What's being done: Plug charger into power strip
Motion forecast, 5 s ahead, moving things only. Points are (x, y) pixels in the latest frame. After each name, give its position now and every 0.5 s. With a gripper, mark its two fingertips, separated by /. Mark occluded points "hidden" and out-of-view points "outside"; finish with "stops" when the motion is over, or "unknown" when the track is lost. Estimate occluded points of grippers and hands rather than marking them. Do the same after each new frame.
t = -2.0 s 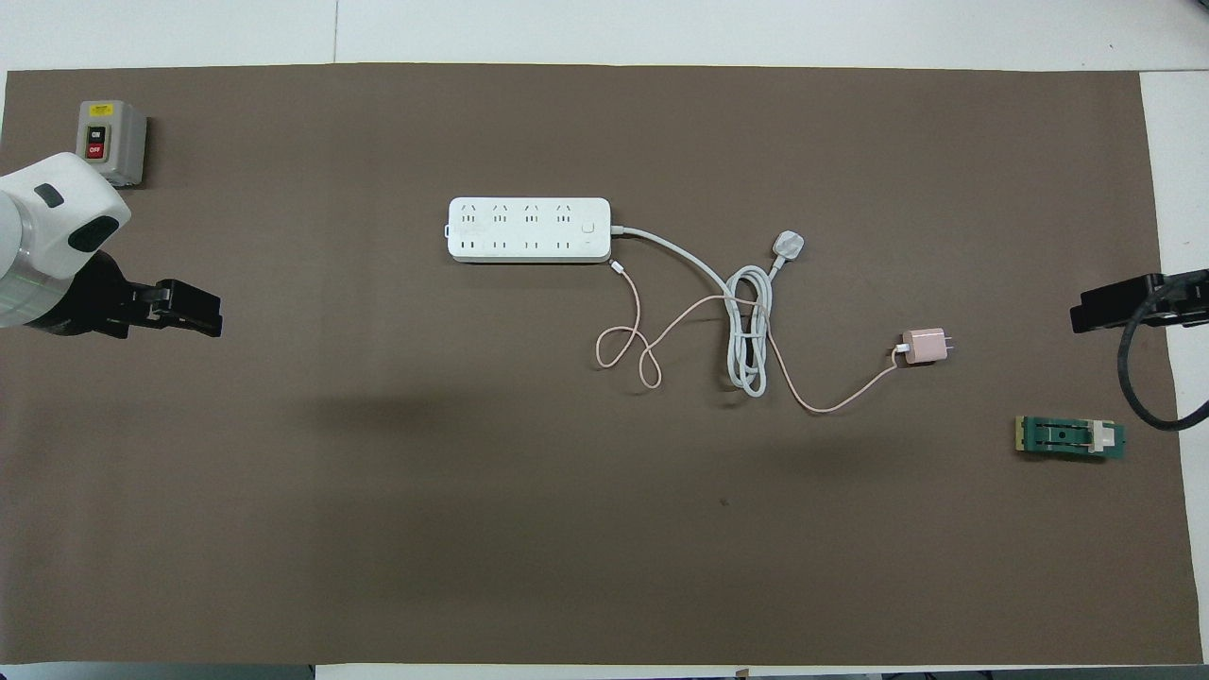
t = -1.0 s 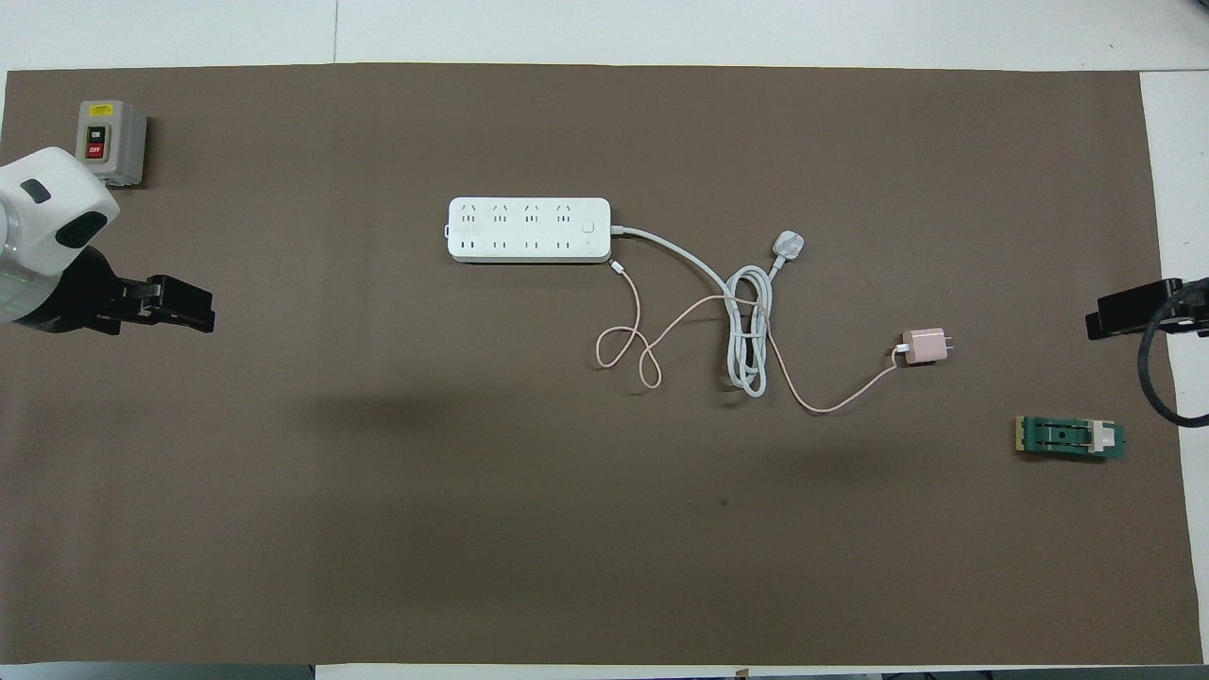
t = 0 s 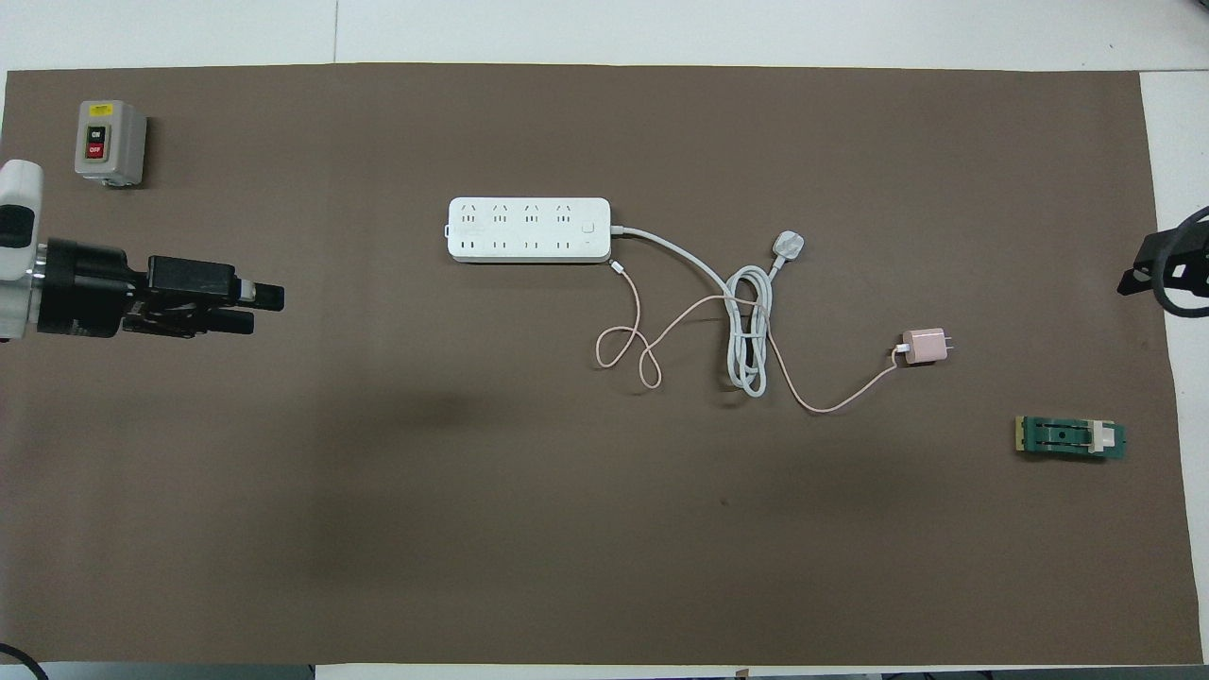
robot's left gripper: (288, 299)/(266, 318) (336, 300)/(342, 322) (384, 316)/(403, 336) (408, 311)/(434, 332) (432, 282)/(452, 304) (453, 280)/(467, 307) stops
robot's right gripper: outside/(1134, 281) (1187, 361)/(1126, 273) (1176, 368)/(1136, 270) (1163, 358)/(1137, 257) (1117, 371)/(1103, 277) (1028, 360)/(1018, 279) (982, 356)/(975, 281) (976, 363)/(974, 292) (953, 378)/(944, 312) (951, 375)/(938, 309) (941, 376)/(928, 311)

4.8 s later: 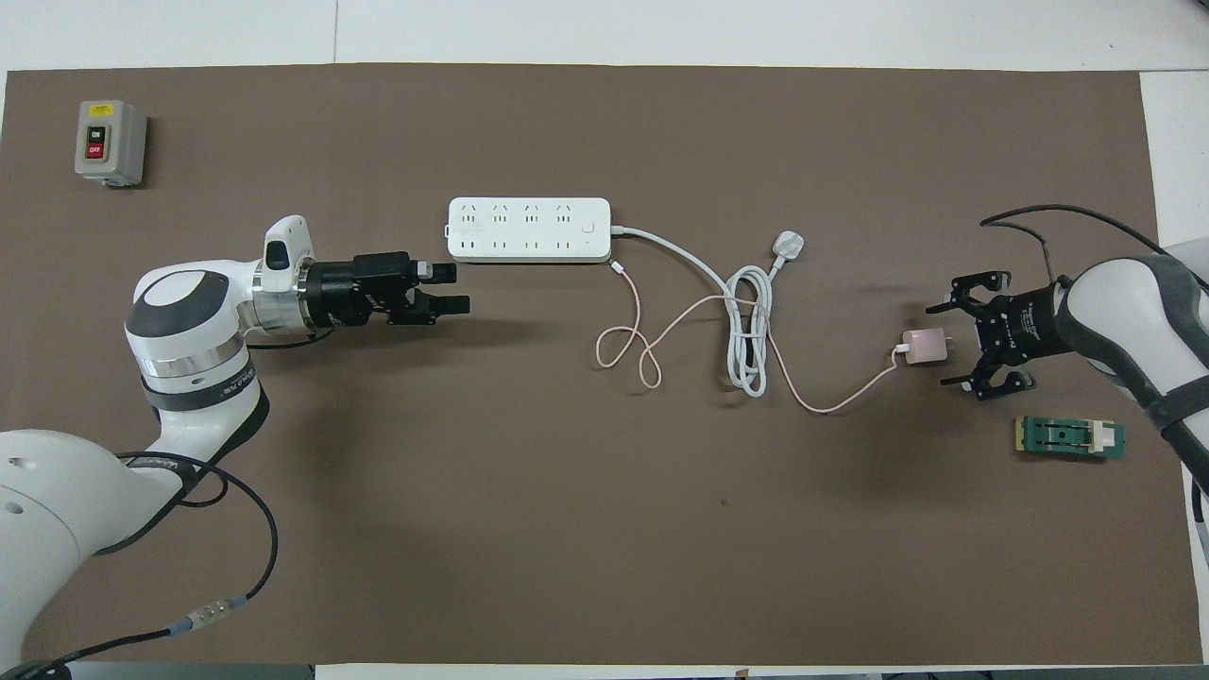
pink charger: (924, 346) (924, 346) (924, 346) (924, 346) (925, 345) (927, 342) (935, 322) (921, 272) (852, 234) (724, 225) (663, 225)
robot's left gripper: (453, 272)/(466, 301) (455, 271)/(467, 300) (473, 266)/(481, 295) (473, 263)/(480, 293) (477, 262)/(483, 293) (477, 261)/(483, 292) (474, 245)/(482, 282) (473, 220)/(483, 262) (486, 235)/(501, 261) (508, 242)/(521, 272) (569, 214)/(571, 248)
robot's right gripper: (946, 377)/(932, 312) (939, 376)/(926, 312) (942, 374)/(929, 309) (940, 370)/(930, 313) (933, 370)/(924, 318) (928, 357)/(924, 326) (938, 342)/(934, 310) (932, 292)/(930, 257) (841, 253)/(842, 214) (721, 248)/(723, 209) (640, 267)/(640, 228)

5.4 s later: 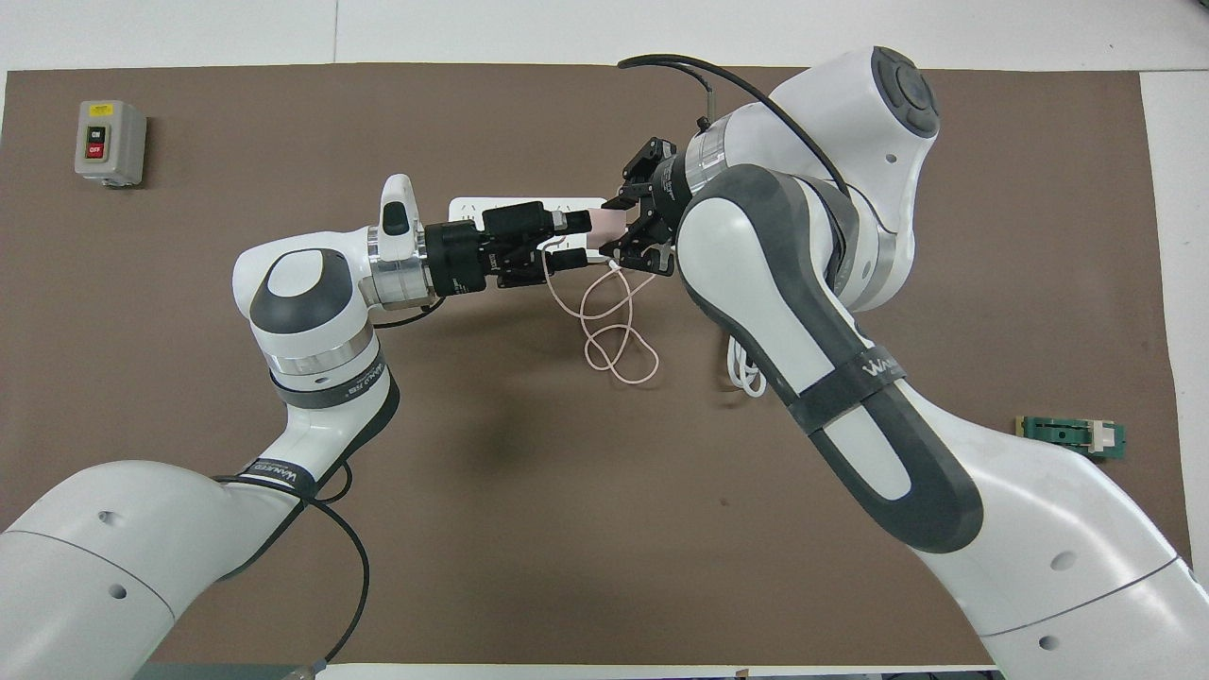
robot's left gripper: (587, 218)/(584, 252) (595, 222)/(592, 244) (584, 213)/(581, 235) (569, 185)/(567, 208) (580, 199)/(578, 222) (583, 192)/(586, 216) (588, 204)/(589, 215) stops

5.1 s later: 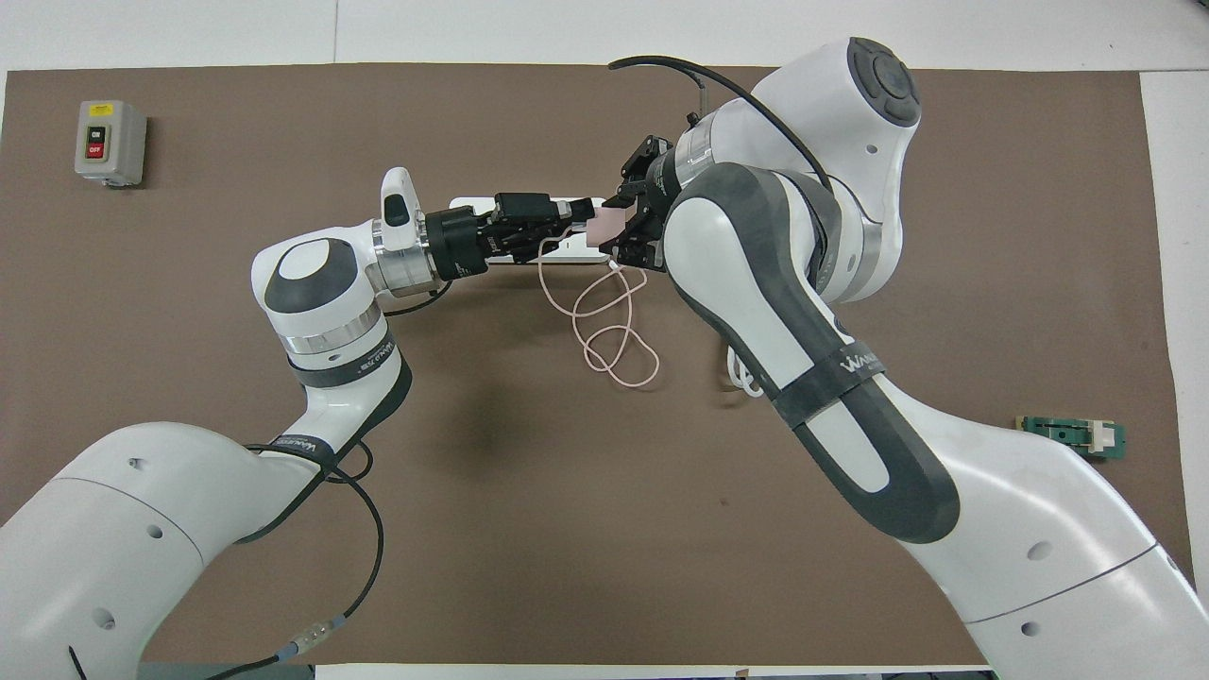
pink charger: (604, 225) (604, 225) (607, 226) (619, 241) (566, 290) (514, 274) (482, 236) (502, 198) hidden hidden hidden
robot's left gripper: (590, 205)/(590, 216) (590, 205)/(590, 216) (603, 208)/(602, 218) (623, 232)/(612, 236) (564, 276)/(549, 265) (498, 249)/(483, 231) (497, 214)/(480, 195) (508, 182)/(489, 165) (483, 166)/(466, 144) (463, 192)/(450, 169) (478, 216)/(467, 194)
robot's right gripper: (609, 244)/(611, 208) (609, 244)/(611, 208) (615, 253)/(618, 192) (612, 273)/(614, 200) (623, 259)/(626, 186) (671, 251)/(666, 174) (904, 267)/(859, 188) (1108, 294)/(1025, 234) (1191, 306)/(1086, 281) outside/(1129, 305) (1178, 304)/(1072, 311)

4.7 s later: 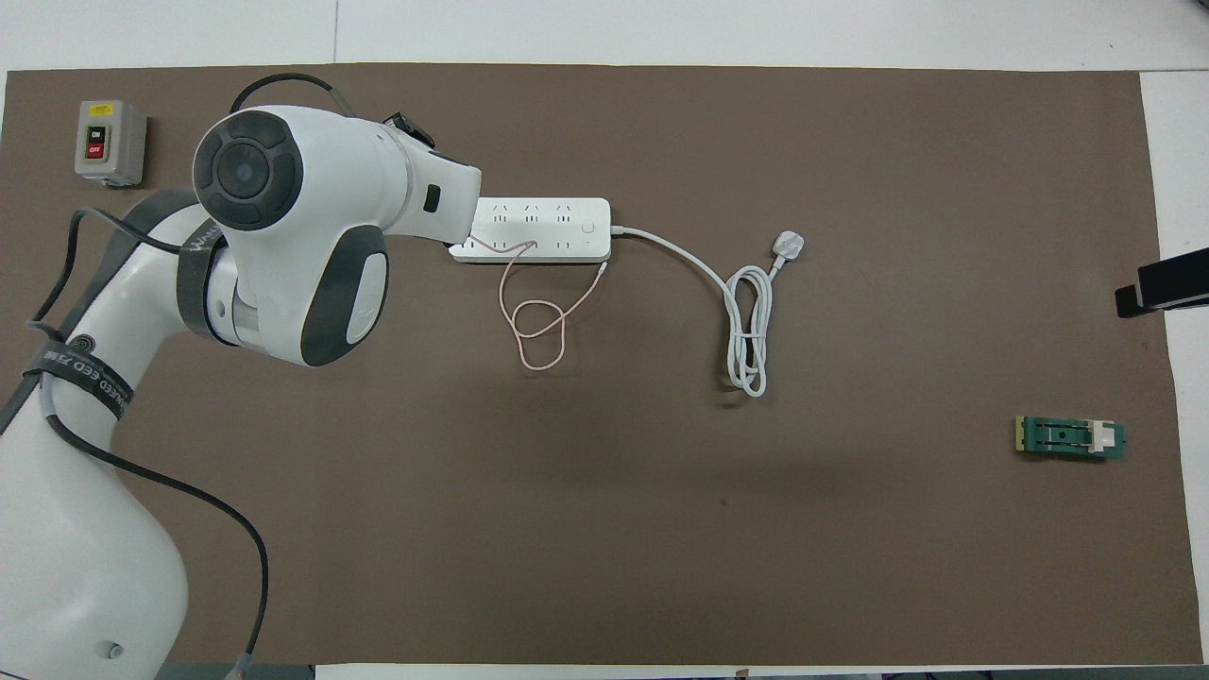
robot's left gripper: (466, 198)/(453, 175) (476, 221)/(465, 200) (478, 230)/(467, 208) (471, 232)/(460, 210) (448, 234)/(437, 213) (441, 231)/(430, 211) (448, 218)/(436, 198) (475, 225)/(464, 205) (473, 227)/(463, 207) (473, 235)/(464, 214) (475, 241)/(466, 220)
robot's right gripper: outside/(1112, 296) (1176, 305)/(1071, 313) (1180, 313)/(1073, 321) (1178, 326)/(1071, 329) stops

